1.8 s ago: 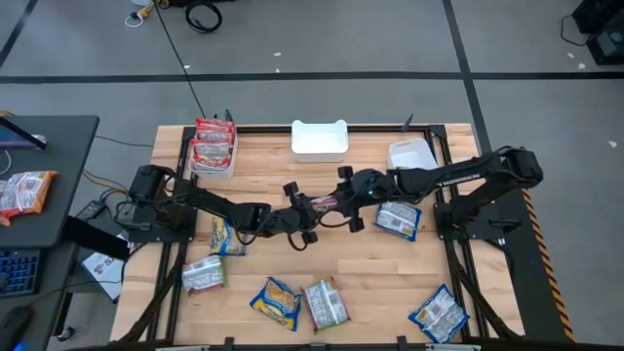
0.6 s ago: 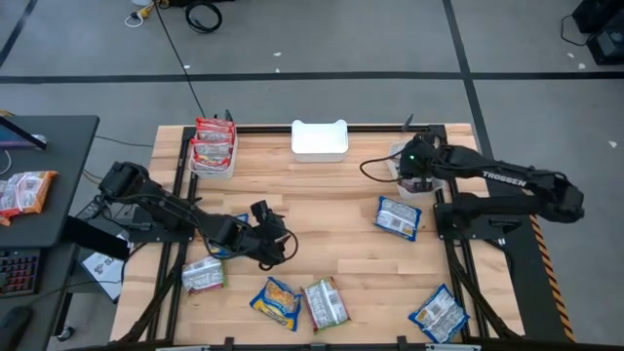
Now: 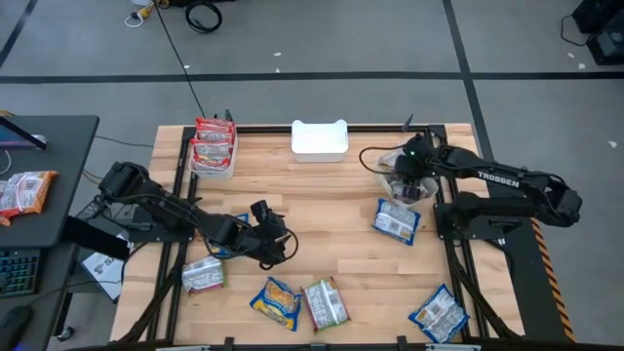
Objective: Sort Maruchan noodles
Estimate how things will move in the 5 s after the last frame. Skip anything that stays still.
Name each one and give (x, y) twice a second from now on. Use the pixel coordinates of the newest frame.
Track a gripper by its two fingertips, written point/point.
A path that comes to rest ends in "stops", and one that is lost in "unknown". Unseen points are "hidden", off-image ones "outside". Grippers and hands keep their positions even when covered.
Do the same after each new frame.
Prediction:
white plastic bin: (407, 177) (405, 182) (388, 195) (370, 200) (372, 197) (375, 205) (371, 204) (368, 202) (365, 200) (368, 196) (371, 193)
green and pink noodle packet: (409, 190) (409, 193) (394, 205) (376, 208) (376, 209) (374, 220) (370, 219) (366, 218) (363, 215) (365, 210) (368, 205)
blue and white noodle packet: (396, 221) (394, 224) (387, 238) (386, 243) (386, 245) (387, 256) (387, 258) stops
robot's left gripper: (285, 216)/(291, 234) (307, 203)/(314, 221) (320, 216)/(326, 233) (334, 213)/(341, 229) (348, 194)/(355, 210) (350, 186)/(356, 202) (340, 193)/(346, 209) (339, 237)/(342, 256) (363, 229)/(367, 246) (363, 218)/(367, 235) (357, 217)/(360, 235)
robot's right gripper: (399, 178)/(401, 170) (391, 175)/(393, 168) (373, 190)/(376, 183) (363, 196)/(362, 188) (373, 202)/(369, 194) (373, 211)/(368, 203) (370, 203)/(371, 195) (363, 192)/(365, 184) (361, 200)/(362, 191) (365, 205)/(367, 195) (365, 202)/(366, 186)

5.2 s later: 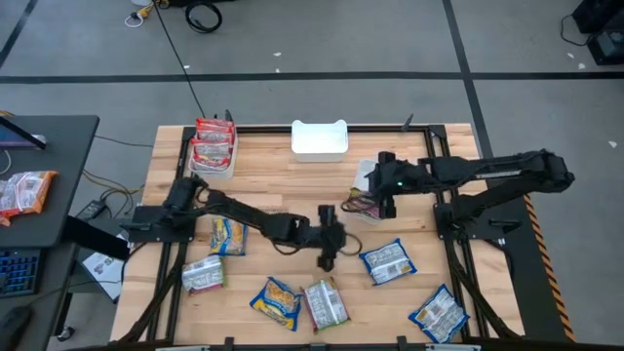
green and pink noodle packet: (326, 304) (326, 304) (326, 303) (327, 299) (329, 291) (329, 289) (336, 270) (341, 257) (344, 246) (347, 230) (355, 191)
blue and yellow noodle packet: (276, 303) (276, 303) (272, 309) (268, 314) stops
robot's left gripper: (345, 225)/(345, 244) (308, 262)/(306, 281) (296, 275)/(295, 294) (301, 283)/(300, 302) (301, 282)/(300, 301) (309, 269)/(309, 288) (308, 270)/(306, 289) (303, 263)/(302, 282) (301, 263)/(301, 282) (296, 261)/(297, 280) (298, 259)/(297, 278)
robot's right gripper: (364, 197)/(364, 178) (349, 275)/(344, 254) (347, 324)/(340, 305) (349, 283)/(346, 266) (356, 291)/(351, 273) (332, 317)/(328, 299) (350, 280)/(346, 265) (350, 281)/(348, 267) (349, 271)/(349, 270) (357, 246)/(357, 246) (366, 194)/(366, 193)

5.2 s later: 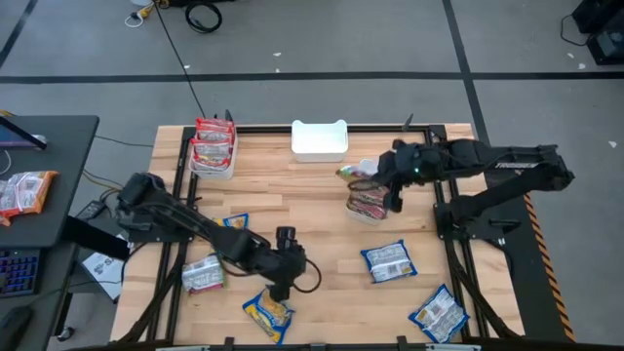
white plastic bin: (372, 191) (372, 191) (372, 191) (378, 183) (379, 180) (381, 180) (382, 179) (382, 179) (387, 174) (391, 169) (391, 169)
green and pink noodle packet: (369, 203) (369, 203) (369, 203) (373, 193) (374, 189) (376, 189) (377, 188) (377, 188) (381, 182) (385, 176) (385, 176)
green and pink noodle packet: (359, 176) (375, 176) (378, 176) (382, 170) (384, 167) (385, 167) (386, 167) (387, 166) (391, 159) (396, 153) (397, 151)
robot's left gripper: (303, 254)/(302, 273) (311, 251)/(309, 268) (306, 238)/(306, 252) (305, 236)/(305, 250) (301, 243)/(300, 257) (295, 230)/(296, 243) (290, 226)/(292, 239) (290, 226)/(292, 239) (287, 227)/(290, 240) (287, 228)/(289, 241) (262, 239)/(265, 251)
robot's right gripper: (371, 179)/(371, 179) (380, 175)/(380, 175) (382, 175)/(382, 175) (389, 160)/(390, 158) (389, 156)/(391, 152) (391, 160)/(397, 148) (395, 158)/(402, 145) (383, 171)/(390, 160) (383, 172)/(386, 169) (397, 155)/(397, 155) (383, 155)/(383, 155)

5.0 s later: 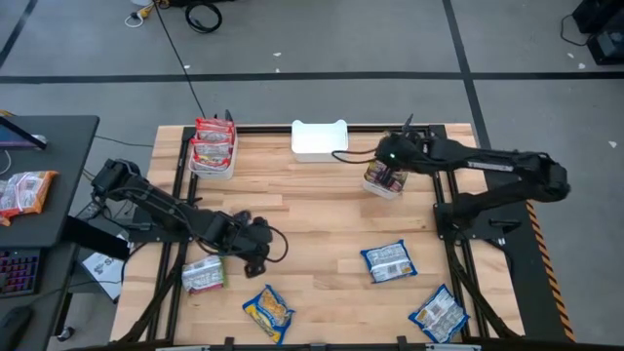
green and pink noodle packet: (204, 275) (204, 275) (203, 274) (200, 275) (251, 263) (301, 251) (323, 245) (322, 244) (331, 234) (335, 225) (338, 221)
blue and yellow noodle packet: (229, 235) (229, 235) (229, 235) (229, 235) (238, 225) (248, 214) stops
robot's left gripper: (262, 239)/(265, 251) (205, 280)/(213, 289) (172, 267)/(181, 276) (181, 276)/(189, 285) (235, 260)/(241, 270) (283, 242)/(288, 252) (305, 233)/(309, 243) (282, 231)/(285, 243) (270, 233)/(274, 245) stops
robot's right gripper: (383, 155)/(383, 155) (357, 182)/(357, 181) (352, 198)/(352, 198) (353, 204)/(353, 204) (350, 222)/(350, 221) (345, 240)/(345, 239) (323, 257)/(323, 255) (309, 272)/(308, 258) (319, 256)/(320, 246) (333, 235)/(333, 235) (346, 210)/(346, 210)

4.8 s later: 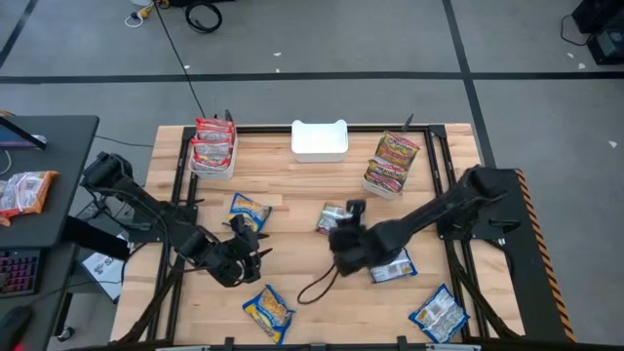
green and pink noodle packet: (337, 220) (338, 221) (340, 221) (337, 214) (341, 204) (342, 203) (357, 191) (383, 164) (392, 154) (395, 146) (397, 147)
robot's right gripper: (337, 219)/(337, 219) (344, 237)/(343, 232) (341, 248)/(338, 234) (340, 235)/(339, 221) (342, 222)/(342, 212) (342, 217)/(342, 217) (357, 189)/(357, 189) (397, 152)/(397, 152) (396, 150)/(396, 149) (396, 143)/(396, 143) (400, 137)/(400, 137)

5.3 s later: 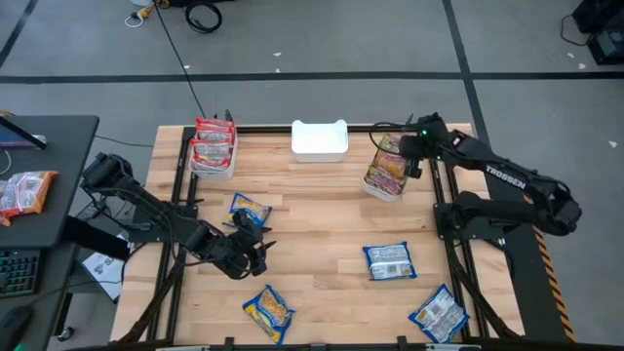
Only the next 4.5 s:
white plastic bin: (391, 172) (394, 164) (394, 164) (394, 164) (393, 166) (392, 169) (388, 176) (389, 175) (389, 172) (403, 156)
green and pink noodle packet: (385, 179) (387, 172) (387, 172) (387, 172) (386, 174) (384, 176) (380, 184) (381, 182) (382, 179) (402, 162)
green and pink noodle packet: (392, 164) (395, 158) (395, 158) (395, 158) (394, 161) (393, 163) (389, 171) (390, 168) (391, 166) (403, 149)
robot's left gripper: (272, 229)/(277, 241) (272, 230)/(277, 241) (272, 231)/(277, 243) (273, 228)/(278, 240) (273, 230)/(278, 242) (273, 230)/(278, 242) (273, 232)/(278, 243) (274, 227)/(279, 239) (275, 228)/(279, 240) (251, 234)/(256, 245)
robot's right gripper: (401, 147)/(401, 147) (403, 135)/(403, 135) (402, 142)/(405, 135) (401, 155)/(404, 149) (393, 159)/(396, 153) (395, 155)/(398, 149) (381, 163)/(383, 157) (359, 198)/(361, 192) (377, 204)/(378, 198) (407, 184)/(408, 178)

